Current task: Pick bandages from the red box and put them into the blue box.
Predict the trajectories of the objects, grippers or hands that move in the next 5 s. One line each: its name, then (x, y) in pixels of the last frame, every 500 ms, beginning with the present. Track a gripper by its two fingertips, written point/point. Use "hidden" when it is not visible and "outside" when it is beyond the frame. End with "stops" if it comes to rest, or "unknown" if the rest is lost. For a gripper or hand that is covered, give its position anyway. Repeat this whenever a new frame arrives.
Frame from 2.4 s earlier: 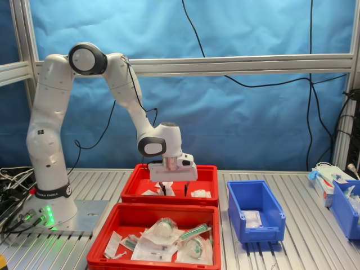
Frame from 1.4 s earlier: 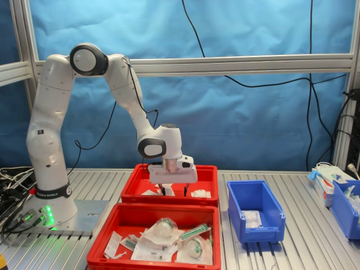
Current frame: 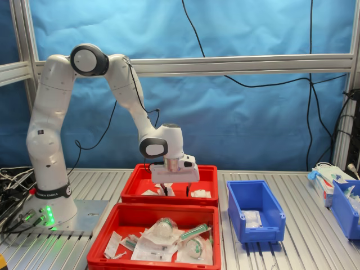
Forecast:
gripper: (187, 195)/(169, 196) (187, 196)/(169, 196) (187, 196)/(169, 196) (187, 195)/(169, 196) (192, 194)/(173, 195) (194, 201)/(175, 201) stops

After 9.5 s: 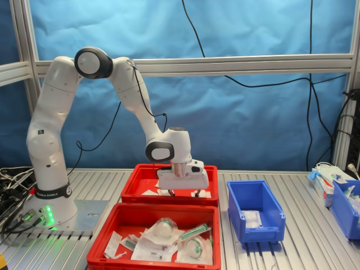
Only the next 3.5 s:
gripper: (196, 203)/(177, 203) (198, 200)/(179, 201) (205, 190)/(186, 193) (217, 184)/(197, 189) (221, 180)/(200, 186) (217, 178)/(196, 183) (207, 172)/(185, 174) (206, 164)/(184, 165)

